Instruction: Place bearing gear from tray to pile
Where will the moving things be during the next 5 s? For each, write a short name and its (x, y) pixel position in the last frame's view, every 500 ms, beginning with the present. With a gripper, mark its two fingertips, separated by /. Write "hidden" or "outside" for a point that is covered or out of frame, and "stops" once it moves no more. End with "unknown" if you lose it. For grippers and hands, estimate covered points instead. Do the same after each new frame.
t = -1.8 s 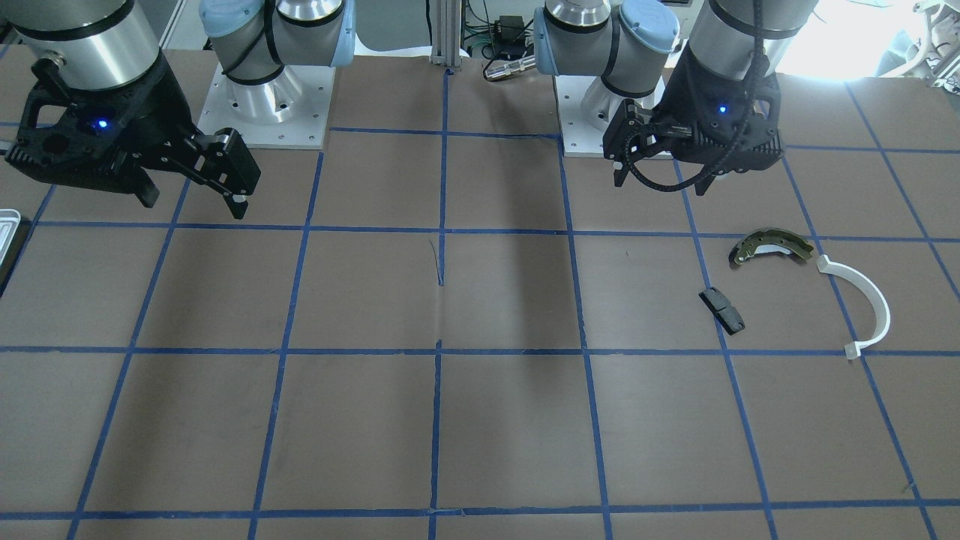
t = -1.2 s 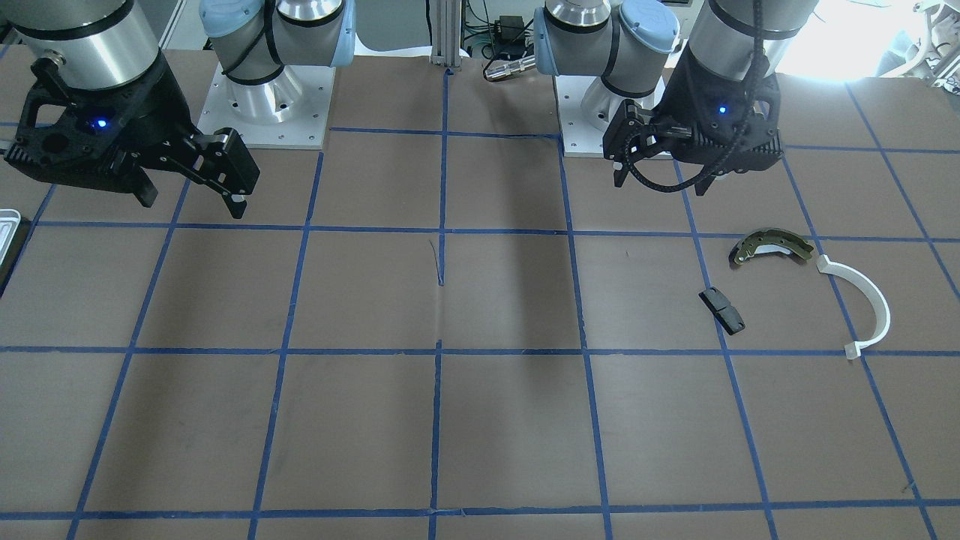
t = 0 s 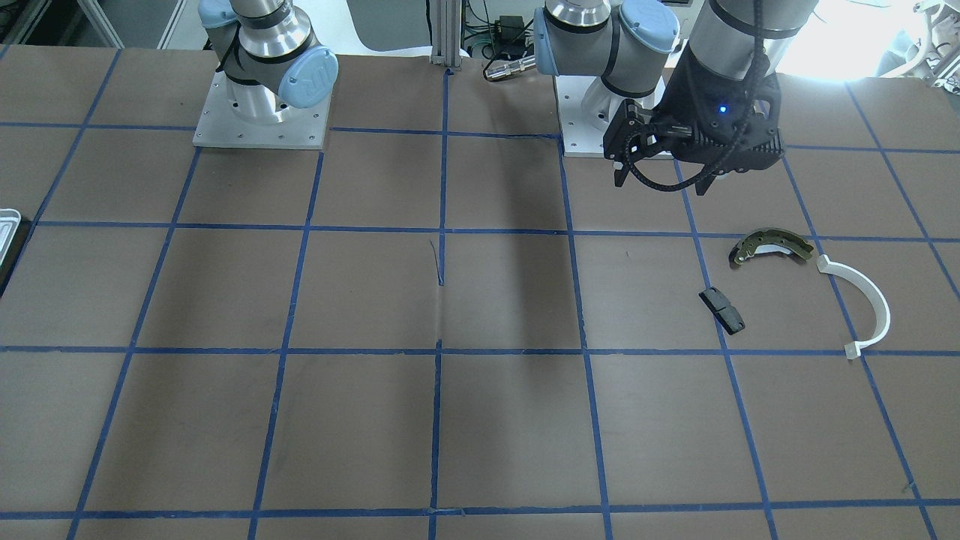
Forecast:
robot's right gripper: outside outside outside outside outside outside outside outside outside (145, 278)/(135, 283) (323, 324)/(314, 326)

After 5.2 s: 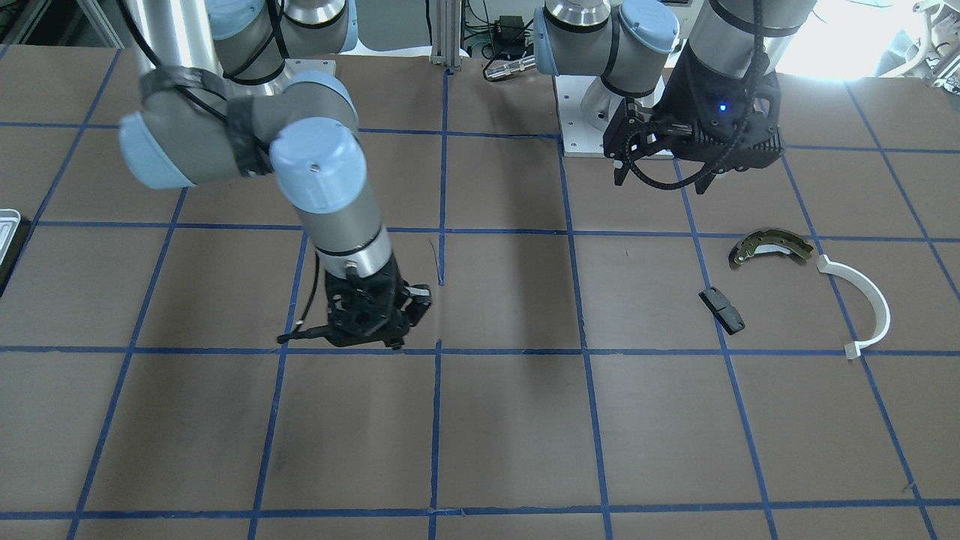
robot's left gripper: (692, 191)/(618, 183) (692, 191)/(618, 183) (674, 197)/(601, 188) (581, 275)/(512, 268) (492, 341)/(431, 337) (466, 371)/(410, 372) (461, 379)/(415, 384) (444, 381)/(435, 382) (505, 381)/(497, 383) (648, 361)/(639, 362) (756, 339)/(748, 339)
robot's right gripper: (393, 338)/(384, 339) (448, 359)/(437, 360) (415, 345)/(355, 356) (148, 276)/(67, 291) outside outside outside outside outside outside (138, 263)/(122, 261)

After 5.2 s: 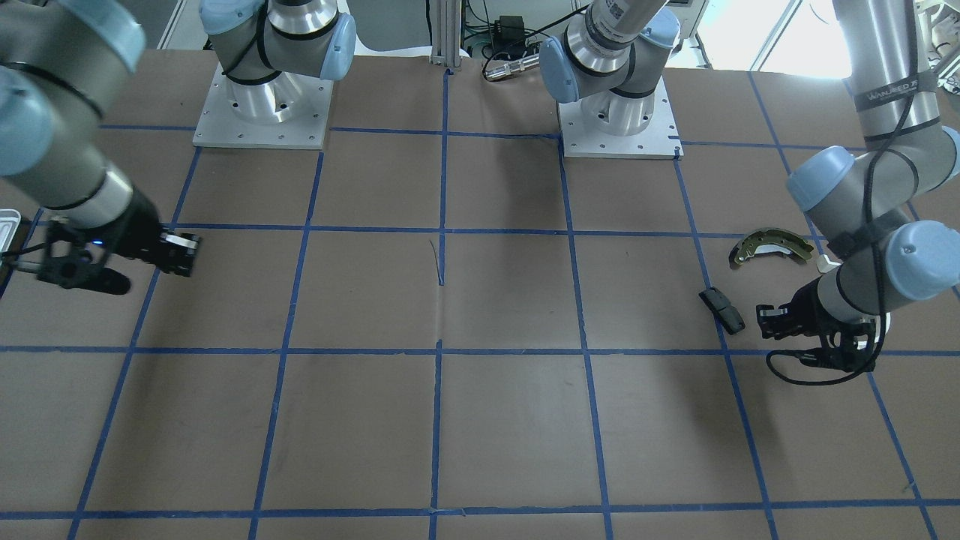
robot's left gripper: (780, 332)/(772, 331) (804, 331)/(783, 327) (825, 334)/(769, 324) (757, 340)/(698, 332) (635, 340)/(575, 336) (527, 349)/(473, 327) (457, 358)/(412, 327) (450, 364)/(409, 333) (444, 365)/(413, 341) (439, 359)/(432, 354) (460, 361)/(453, 357)
robot's right gripper: (232, 280)/(217, 277) (402, 336)/(389, 331) (448, 356)/(425, 347) (409, 349)/(351, 331) (280, 277)/(210, 260) (250, 220)/(173, 205) (241, 213)/(163, 196) stops

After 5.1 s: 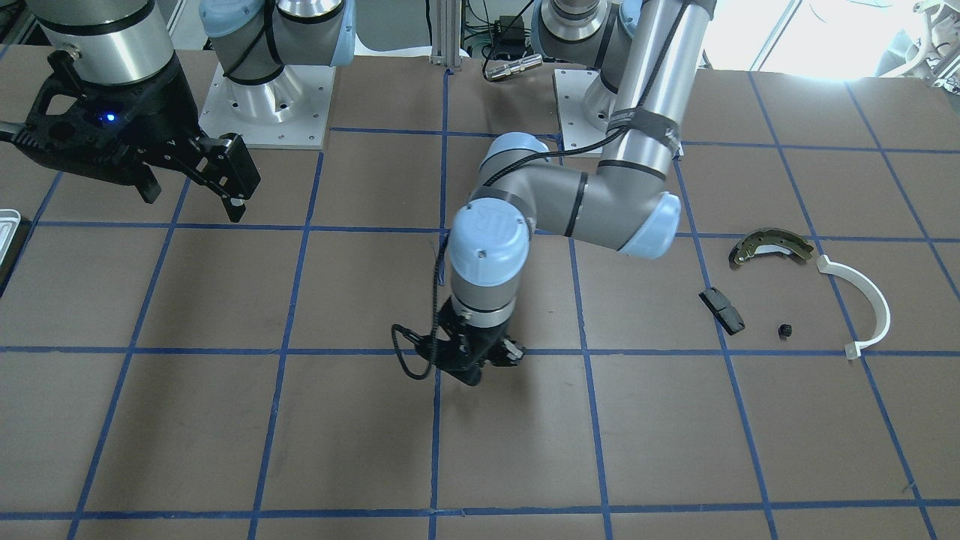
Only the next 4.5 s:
robot's left gripper: (478, 361)/(471, 357) (625, 350)/(616, 348) (733, 345)/(724, 344) (773, 331)/(765, 331) (778, 325)/(770, 324) (783, 326)/(767, 324) (802, 331)/(756, 326) (744, 321)/(687, 316) (707, 238)/(637, 237) (706, 194)/(634, 194)

